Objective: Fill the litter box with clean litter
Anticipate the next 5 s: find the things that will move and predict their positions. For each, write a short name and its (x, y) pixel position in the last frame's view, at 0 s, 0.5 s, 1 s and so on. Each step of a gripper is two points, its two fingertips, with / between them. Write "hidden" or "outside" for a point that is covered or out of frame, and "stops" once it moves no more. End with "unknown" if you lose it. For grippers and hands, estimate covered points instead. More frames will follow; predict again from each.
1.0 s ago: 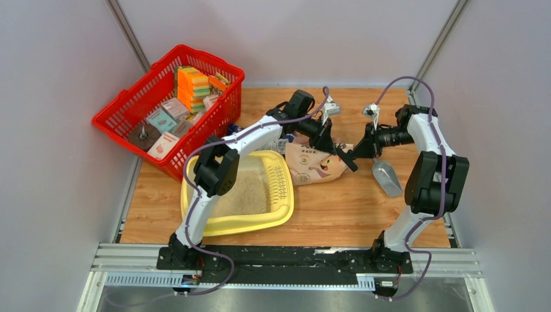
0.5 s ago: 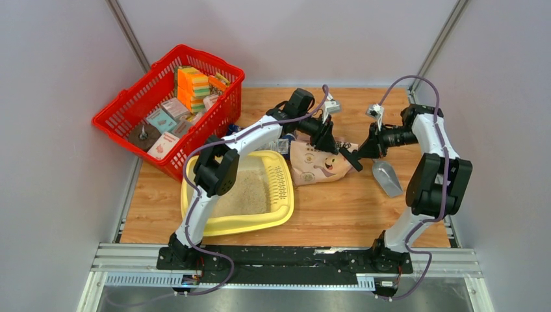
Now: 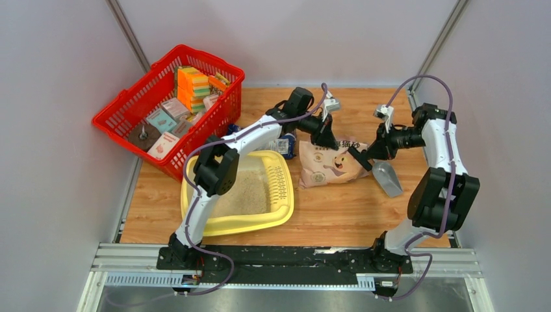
pink cat litter bag: (331, 163) (327, 161) (316, 154) stops
black bag clip: (360, 158) (355, 160) (375, 170) (362, 141) (358, 139) (359, 145) stops
robot's left gripper: (338, 148)/(338, 148) (332, 147)/(332, 147) (319, 138)/(319, 138) (322, 147)/(322, 147) stops
robot's right gripper: (365, 155)/(365, 155) (361, 158)/(361, 157) (379, 167)/(379, 167) (367, 140)/(367, 138) (361, 140)/(361, 138) (361, 143)/(362, 142) (362, 143)/(362, 141) (363, 149)/(363, 147) (362, 148)/(363, 147) (363, 142)/(363, 141) (362, 147)/(362, 146)

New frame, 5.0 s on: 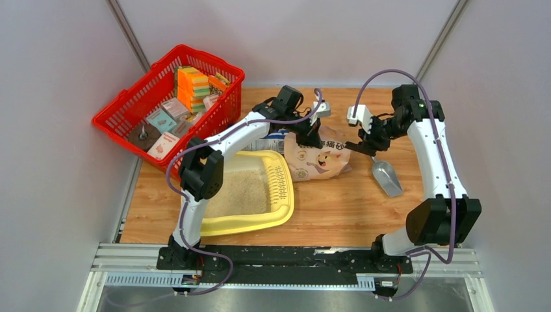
black bag clip: (360, 148) (355, 151) (352, 147) (350, 144) (348, 143) (346, 142) (343, 143) (340, 144) (337, 145) stops
robot's left gripper: (323, 148)/(323, 148) (323, 148)/(323, 148) (313, 139)/(313, 143) (307, 143)/(307, 146) (307, 143)/(307, 150) (303, 142)/(304, 149) (302, 145)/(302, 145) (303, 139)/(304, 141) (304, 134)/(306, 139) (301, 131)/(304, 137) (298, 134)/(300, 140)
robot's right gripper: (362, 147)/(362, 146) (355, 151)/(355, 150) (353, 142)/(353, 141) (350, 142)/(350, 140) (346, 136)/(346, 134) (346, 141)/(346, 139) (343, 142)/(343, 141) (341, 143)/(341, 141) (336, 143)/(336, 142) (334, 145)/(334, 143) (331, 153)/(332, 143)

